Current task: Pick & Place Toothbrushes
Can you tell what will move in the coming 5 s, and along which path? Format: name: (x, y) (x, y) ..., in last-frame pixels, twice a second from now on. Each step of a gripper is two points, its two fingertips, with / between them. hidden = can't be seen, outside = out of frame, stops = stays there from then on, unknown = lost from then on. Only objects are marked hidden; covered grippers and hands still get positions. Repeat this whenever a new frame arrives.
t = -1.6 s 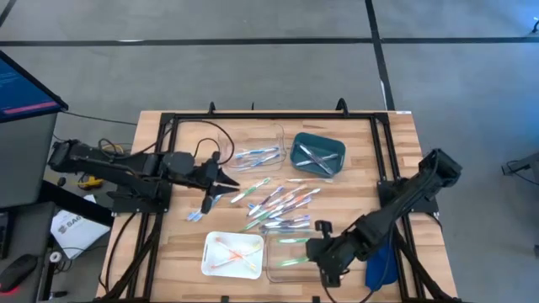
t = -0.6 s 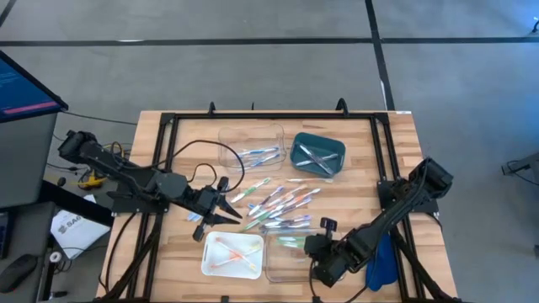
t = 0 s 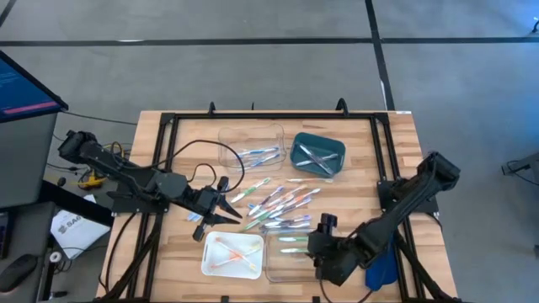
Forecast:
robot's left gripper: (242, 219)/(241, 223) (242, 219)/(241, 223) (243, 218)/(241, 222) (247, 202)/(246, 206) (245, 175)/(246, 178) (245, 170)/(245, 173) (249, 171)/(250, 174) (251, 169)/(251, 173) (242, 177)/(243, 180) (238, 193)/(238, 196) (235, 196)/(235, 196)
robot's right gripper: (305, 252)/(307, 234) (296, 236)/(298, 217) (293, 222)/(296, 204) (296, 200)/(302, 185) (298, 187)/(304, 172) (290, 177)/(294, 162) (288, 181)/(290, 165) (272, 184)/(276, 168) (266, 188)/(267, 172) (262, 199)/(260, 184) (256, 192)/(256, 191)

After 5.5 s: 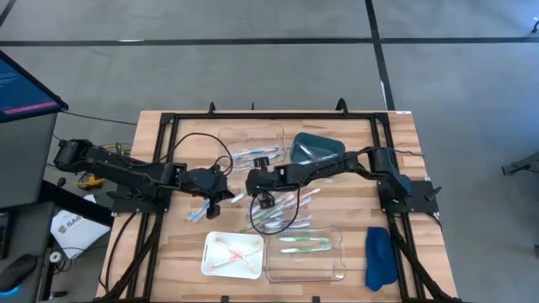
green and white toothbrush: (251, 189) (253, 190) (254, 191) (255, 193) (256, 198) (255, 198) (255, 198) (254, 198) (254, 197) (255, 195) (261, 196)
robot's right gripper: (254, 181)/(254, 181) (253, 179)/(253, 179) (258, 183)/(258, 183) (262, 189)/(262, 189) (259, 191)/(259, 191) (259, 197)/(258, 194) (257, 203)/(254, 195) (257, 203)/(254, 195) (257, 201)/(255, 194) (256, 195)/(255, 195) (260, 184)/(260, 184)

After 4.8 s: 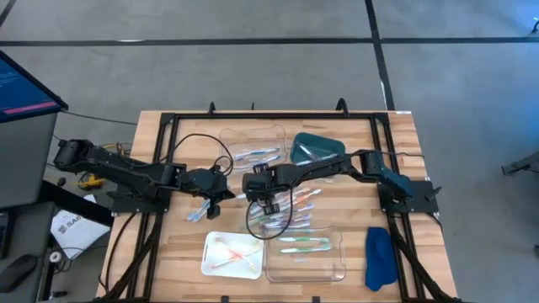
green and white toothbrush: (257, 193) (267, 201) (278, 217) (292, 250) (302, 248) stops
robot's left gripper: (234, 197)/(234, 197) (234, 197)/(234, 197) (234, 198)/(234, 198) (235, 212)/(235, 212) (237, 222)/(237, 222) (239, 221)/(239, 221) (239, 221)/(239, 221) (240, 221)/(240, 221) (243, 212)/(243, 212) (247, 196)/(247, 196) (248, 192)/(248, 192)
robot's right gripper: (260, 191)/(260, 190) (266, 185)/(266, 185) (283, 219)/(283, 219) (294, 248)/(294, 248) (302, 248)/(302, 248) (300, 246)/(300, 241) (294, 252)/(294, 244) (289, 248)/(287, 242) (293, 215)/(292, 211) (293, 185)/(293, 181) (295, 200)/(295, 197)

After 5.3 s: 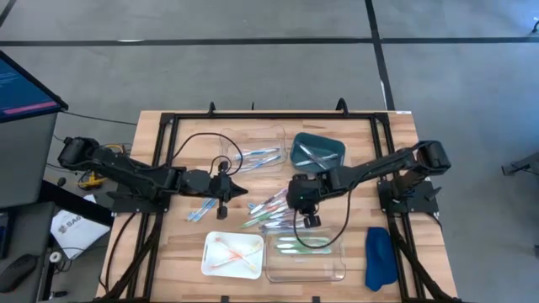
robot's right gripper: (294, 209)/(293, 205) (292, 214)/(291, 210) (291, 216)/(290, 209) (290, 216)/(292, 209) (294, 214)/(298, 210) (294, 211)/(298, 208) (296, 216)/(300, 212) (298, 220)/(303, 217) (298, 219)/(303, 216) (291, 226)/(296, 223) (291, 216)/(294, 215)

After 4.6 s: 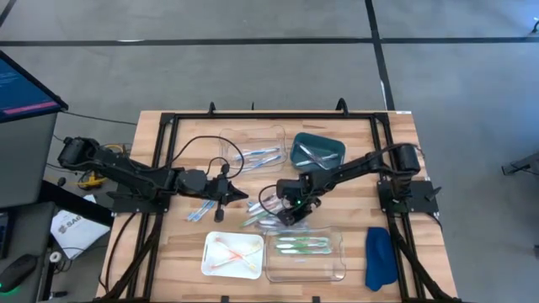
robot's right gripper: (291, 224)/(295, 221) (292, 213)/(295, 211) (292, 213)/(294, 211) (296, 211)/(298, 209) (295, 210)/(297, 208) (295, 212)/(298, 209) (293, 213)/(299, 204) (290, 214)/(294, 206) (291, 212)/(294, 204) (292, 209)/(296, 201) (296, 208)/(300, 201)

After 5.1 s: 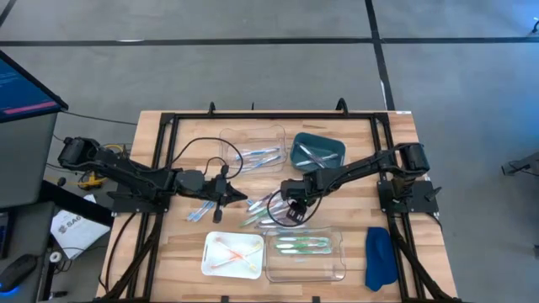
gray and white toothbrush: (280, 226) (280, 226) (285, 213) (286, 210) (291, 197) (306, 170) (314, 146) (318, 147) (323, 153) (324, 158) (320, 158)
blue and white toothbrush: (267, 199) (267, 198) (269, 177) stops
green and white toothbrush: (260, 215) (260, 214) (264, 189) stops
orange and white toothbrush: (296, 199) (296, 199) hidden hidden hidden (301, 188) stops
purple and white toothbrush: (284, 218) (283, 217) (279, 204) stops
robot's right gripper: (295, 208)/(299, 201) (298, 210)/(301, 204) (299, 209)/(300, 208) (299, 209)/(300, 208) (303, 195)/(303, 195) (314, 169)/(314, 169) (325, 150)/(325, 150) (324, 147)/(324, 146) (329, 155)/(329, 155) (327, 154)/(327, 153) (327, 159)/(327, 158)

